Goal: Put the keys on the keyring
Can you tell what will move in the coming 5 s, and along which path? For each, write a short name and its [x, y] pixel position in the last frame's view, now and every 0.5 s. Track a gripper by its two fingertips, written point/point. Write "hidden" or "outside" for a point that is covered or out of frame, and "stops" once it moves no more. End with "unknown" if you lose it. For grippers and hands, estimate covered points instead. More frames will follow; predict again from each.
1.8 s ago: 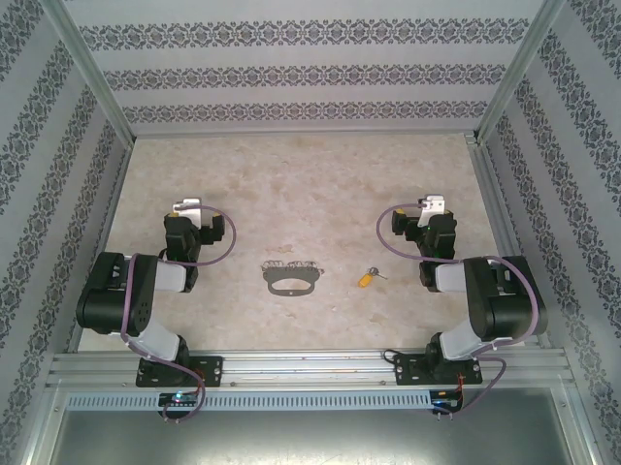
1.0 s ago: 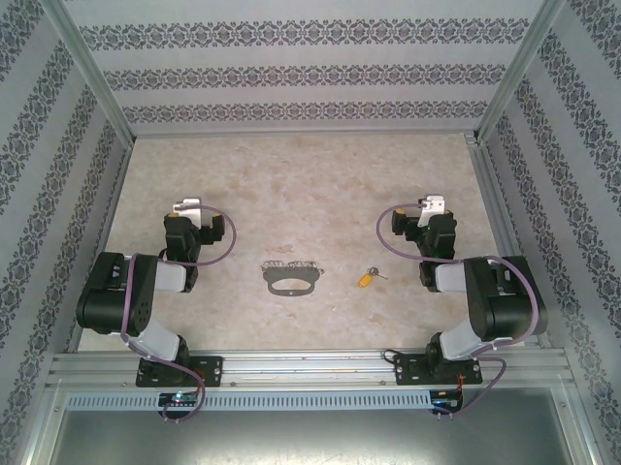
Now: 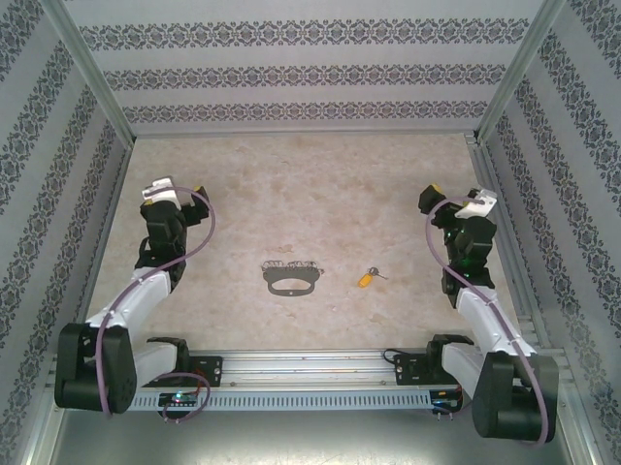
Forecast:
robot's left gripper: [160, 199]/[196, 189] [219, 219]/[251, 214] [255, 245]/[285, 242] [266, 254]/[294, 248] [267, 247]/[296, 241] [266, 245]/[295, 240] [266, 237]/[296, 232] stops
robot's right gripper: [432, 185]/[462, 197] [364, 224]/[381, 227] [327, 271]/[342, 268] [323, 274]/[338, 271] [317, 275]/[329, 272] [310, 271]/[317, 269] [302, 275]/[315, 271] [308, 277]/[323, 272] [310, 278]/[325, 274] [307, 277]/[320, 273] [305, 276]/[317, 272]

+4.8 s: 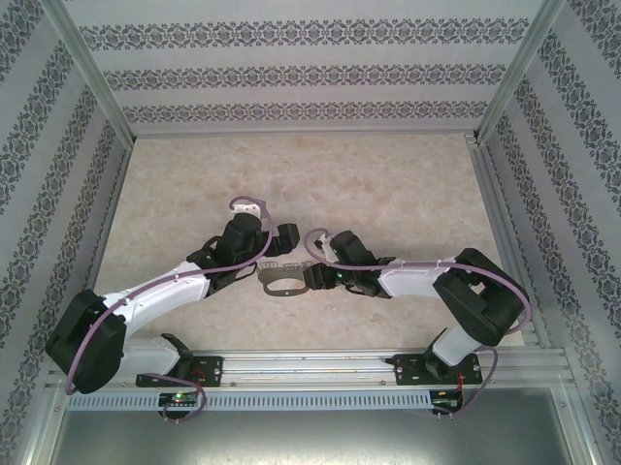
metal keyring holder with rings: [285, 278] [285, 278] [285, 278] [282, 278] [281, 278] [281, 278] [281, 278] [285, 273] [304, 249] [312, 237] [307, 240]
robot's left gripper: [264, 233]/[294, 230] [263, 231]/[294, 228] [263, 231]/[293, 228] [263, 230]/[293, 227] [263, 230]/[293, 227] [263, 230]/[293, 227] [263, 230]/[293, 227] [263, 230]/[293, 228] [275, 208]/[305, 212] [291, 200]/[307, 207] [307, 205]/[316, 212]
robot's right gripper: [305, 276]/[317, 272] [306, 277]/[318, 273] [310, 279]/[319, 276] [303, 272]/[313, 269] [301, 271]/[311, 268] [307, 272]/[312, 271] [310, 270]/[313, 269] [314, 268]/[314, 268] [328, 231]/[328, 231] [333, 209]/[333, 209] [328, 214]/[329, 214]

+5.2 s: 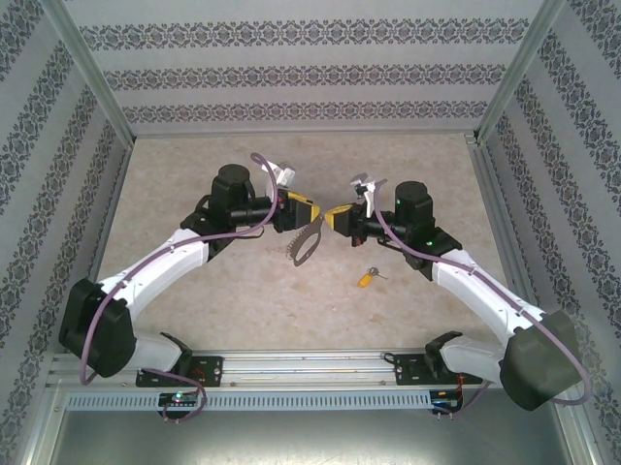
metal keyring holder with rings: [306, 241] [308, 238] [309, 237] [310, 237] [311, 236] [311, 236] [321, 230] [315, 229] [314, 221] [322, 227] [320, 236]
robot's left gripper: [312, 204]/[319, 210] [319, 205]/[323, 210] [321, 205]/[325, 210] [322, 207]/[324, 209] [324, 206]/[324, 206] [325, 203]/[326, 204] [325, 204]/[325, 204] [317, 198]/[317, 198] [311, 197]/[311, 197] [314, 208]/[314, 208] [315, 209]/[315, 209]
robot's right gripper: [326, 216]/[326, 216] [324, 213]/[324, 212] [325, 212]/[325, 212] [328, 210]/[328, 209] [329, 208]/[329, 208] [329, 207]/[329, 207] [328, 208]/[332, 204] [345, 201]/[354, 194] [327, 214]/[334, 207] [320, 209]/[326, 202] [318, 208]/[324, 202]

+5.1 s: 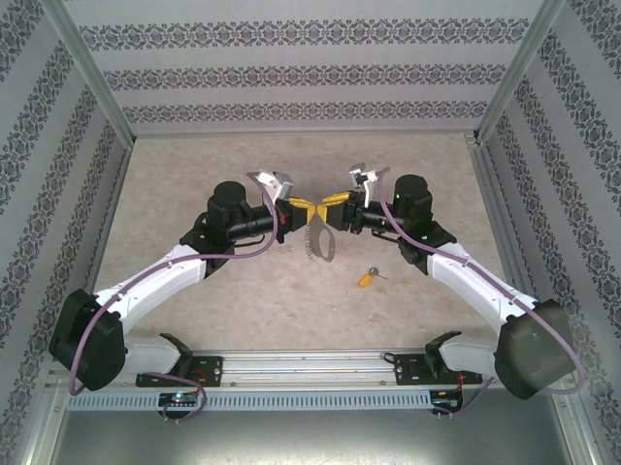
metal keyring holder with rings: [319, 237] [310, 237] [318, 230] [323, 222] [332, 222] [327, 218] [322, 216] [320, 217] [315, 216] stops
robot's left gripper: [315, 208]/[315, 209] [314, 207]/[314, 207] [303, 193]/[315, 206] [303, 181]/[322, 199] [308, 181]/[319, 196] [307, 190]/[313, 202] [307, 190]/[312, 198] [309, 188]/[313, 196] [314, 187]/[316, 193] stops
robot's right gripper: [318, 208]/[323, 203] [318, 209]/[319, 209] [326, 209]/[326, 209] [330, 204]/[330, 204] [337, 200]/[337, 200] [327, 196]/[327, 196] [322, 191]/[322, 191] stops

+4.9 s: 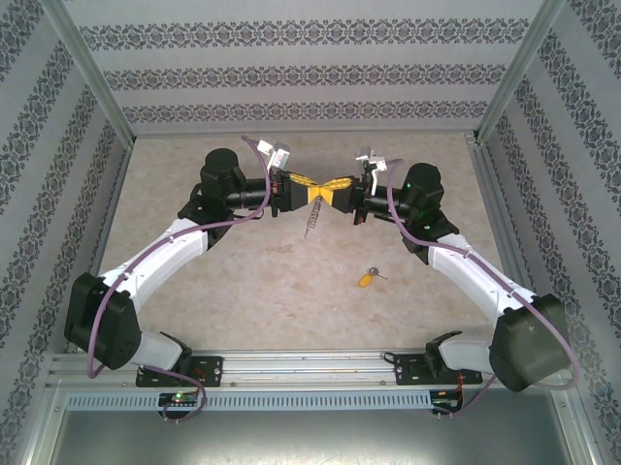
metal keyring holder with rings: [313, 215] [317, 218] [313, 220] [312, 223] [314, 227] [306, 231] [296, 235] stops
robot's left gripper: [318, 187]/[319, 190] [319, 191]/[319, 191] [306, 201]/[306, 201] [313, 202]/[313, 202] [313, 201]/[313, 202] [300, 205]/[300, 205] [289, 212]/[289, 213] stops
robot's right gripper: [321, 190]/[322, 190] [322, 191]/[326, 183] [364, 183]/[375, 182] [372, 197]/[386, 199] [374, 199]/[387, 202] [361, 228]/[375, 232] [362, 258]/[375, 259] [362, 264]/[372, 264] [364, 268]/[372, 267] stops

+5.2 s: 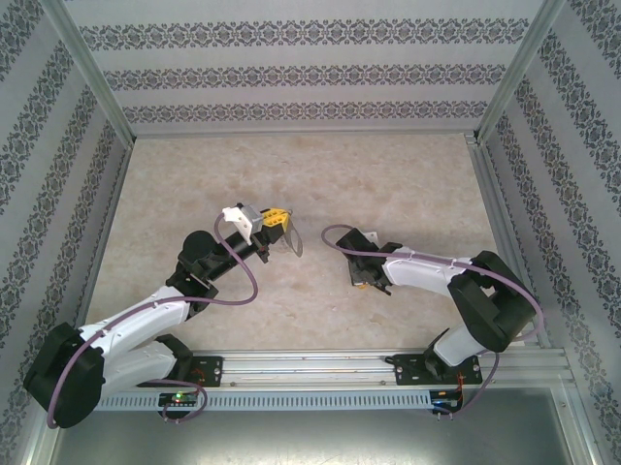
metal keyring holder with rings: [291, 235] [291, 233] [301, 239] [309, 241] [317, 245] [322, 247] stops
key with yellow tag: [369, 278] [359, 242] [350, 227] [348, 225] [339, 227] [333, 228] [331, 225] [337, 222] [338, 222] [334, 225] [330, 229]
robot's left gripper: [287, 214]/[287, 214] [290, 213]/[290, 214] [297, 214]/[297, 214] [311, 216]/[311, 216] [320, 220]/[320, 220] [324, 223]/[324, 224] stops
robot's right gripper: [368, 269]/[368, 269] [363, 231]/[363, 231] [351, 217]/[351, 217] [346, 219]/[346, 219] [332, 222]/[332, 222] [330, 219]/[330, 219] [328, 218]/[329, 217] [337, 212]/[337, 212] [339, 213]/[339, 213] [331, 216]/[331, 216] [330, 217]/[330, 216]

